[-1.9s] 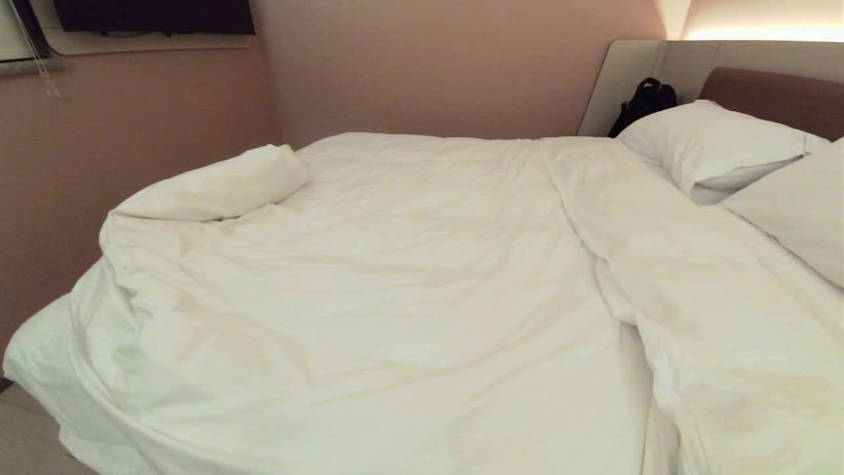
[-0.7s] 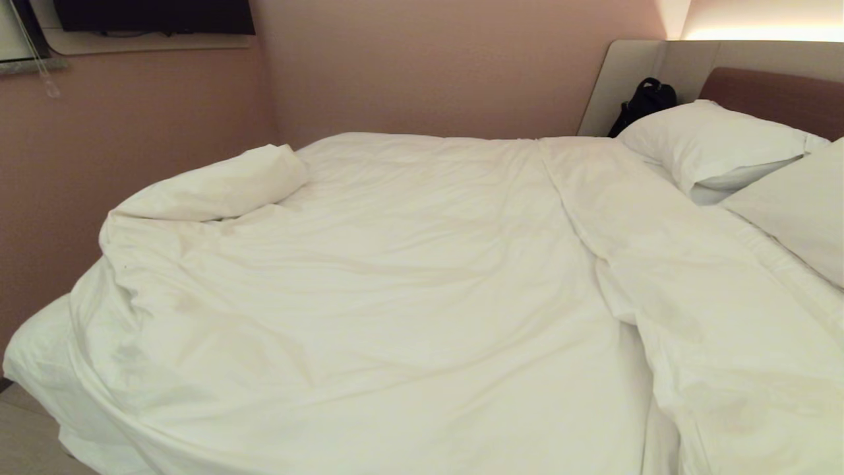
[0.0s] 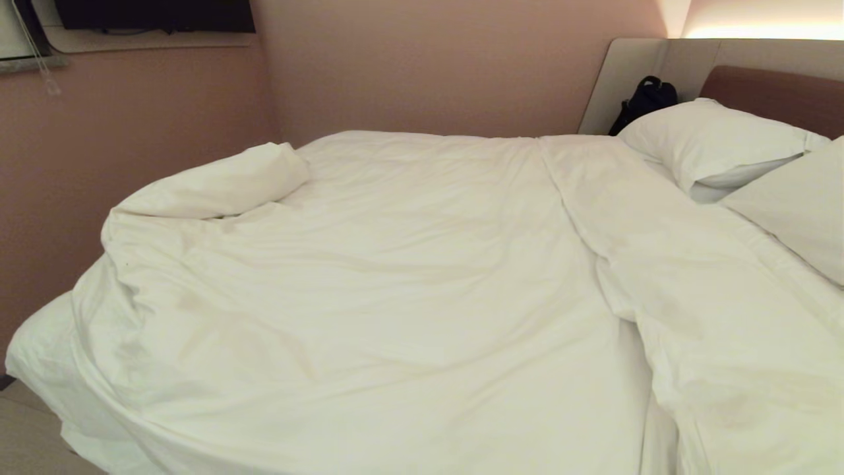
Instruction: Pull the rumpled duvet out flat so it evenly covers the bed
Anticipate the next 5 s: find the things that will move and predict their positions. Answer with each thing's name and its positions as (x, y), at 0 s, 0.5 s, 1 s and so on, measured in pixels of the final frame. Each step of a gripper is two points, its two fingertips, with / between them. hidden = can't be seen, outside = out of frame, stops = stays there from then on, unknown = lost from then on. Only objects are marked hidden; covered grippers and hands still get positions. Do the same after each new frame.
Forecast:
white duvet: (462, 321) (461, 306) (459, 294) stops

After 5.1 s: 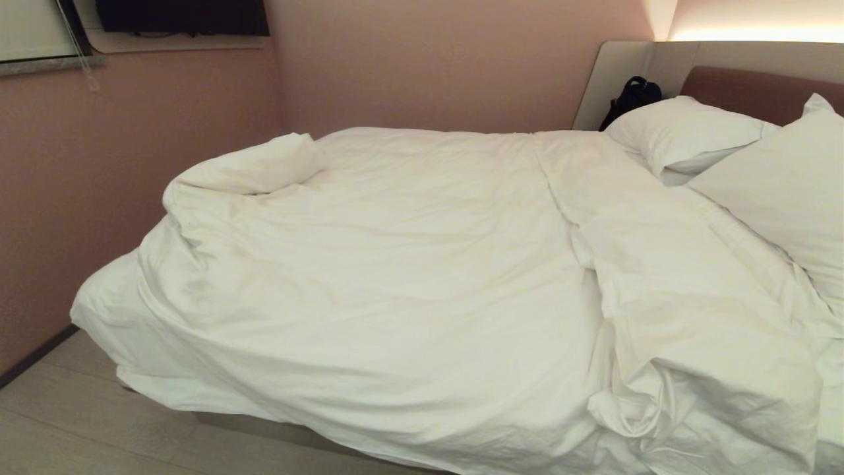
robot's right gripper: outside outside outside outside outside outside outside (736, 363)/(736, 363) (709, 371)/(726, 378) (676, 370)/(729, 395) (645, 365)/(709, 397)

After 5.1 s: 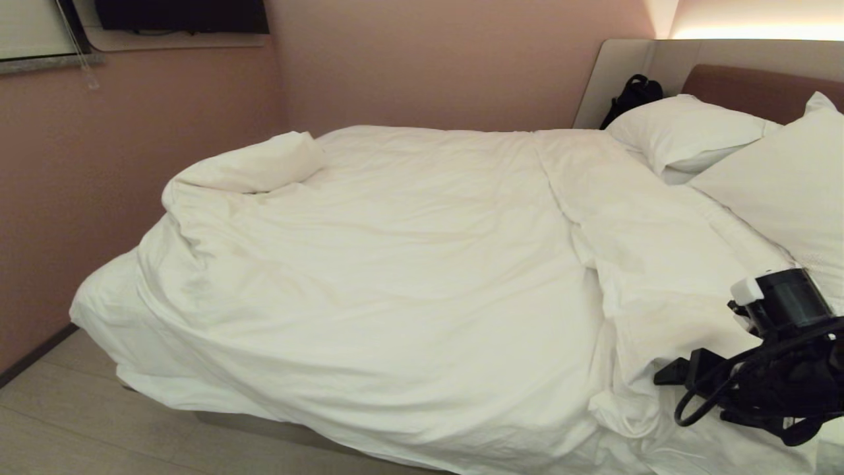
robot's right gripper: (643, 365)/(708, 397) (630, 366)/(698, 402) (626, 362)/(696, 399) (611, 365)/(682, 398) (590, 380)/(656, 410) (584, 381)/(649, 409) (605, 388)/(632, 400) (634, 397)/(635, 397) (670, 446)/(670, 446) outside outside

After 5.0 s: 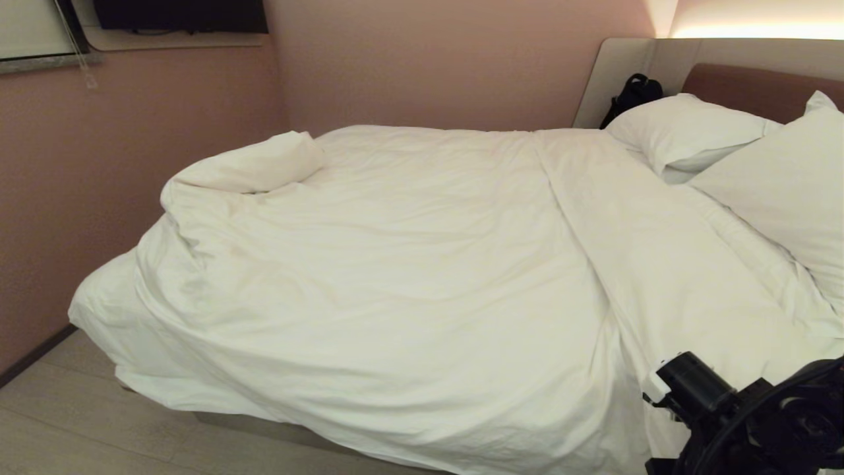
robot's right gripper: outside outside (701, 473)/outside outside outside outside outside outside outside outside (705, 404)/(706, 404)

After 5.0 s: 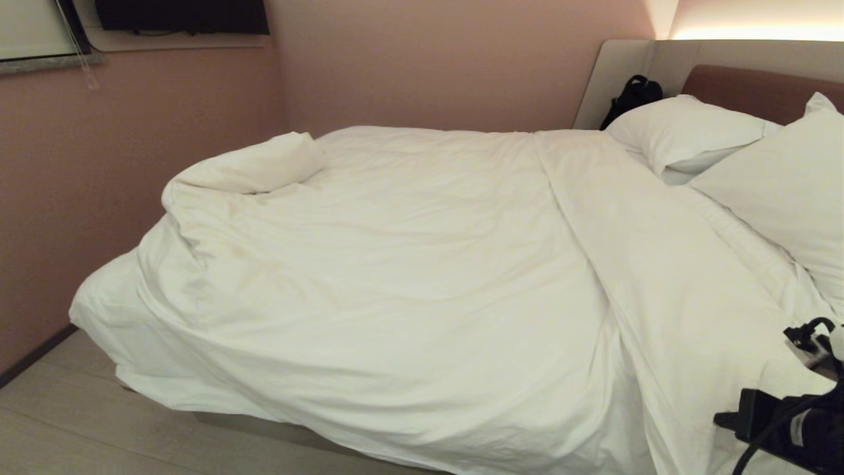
robot's right gripper: (705, 404)/(706, 404) (688, 399)/(688, 399) outside outside (642, 456)/(642, 456) (642, 449)/(642, 449) (631, 419)/(631, 419) (622, 442)/(622, 442) (606, 424)/(606, 424) (615, 385)/(616, 385) (622, 344)/(623, 344)

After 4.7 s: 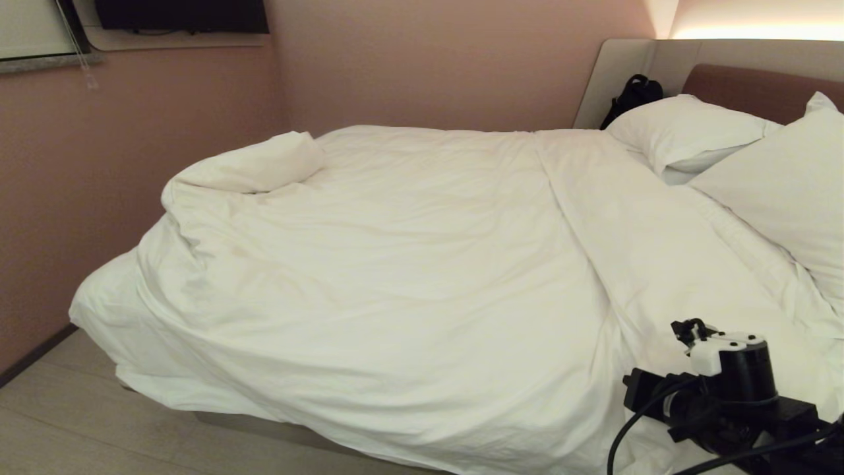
robot's right gripper: (617, 368)/(617, 368) (632, 314)/(632, 314) (664, 348)/(664, 348) (686, 416)/(686, 416) (672, 452)/(673, 452) (660, 424)/(660, 424) (679, 356)/(679, 357) (815, 332)/(815, 333) outside outside outside

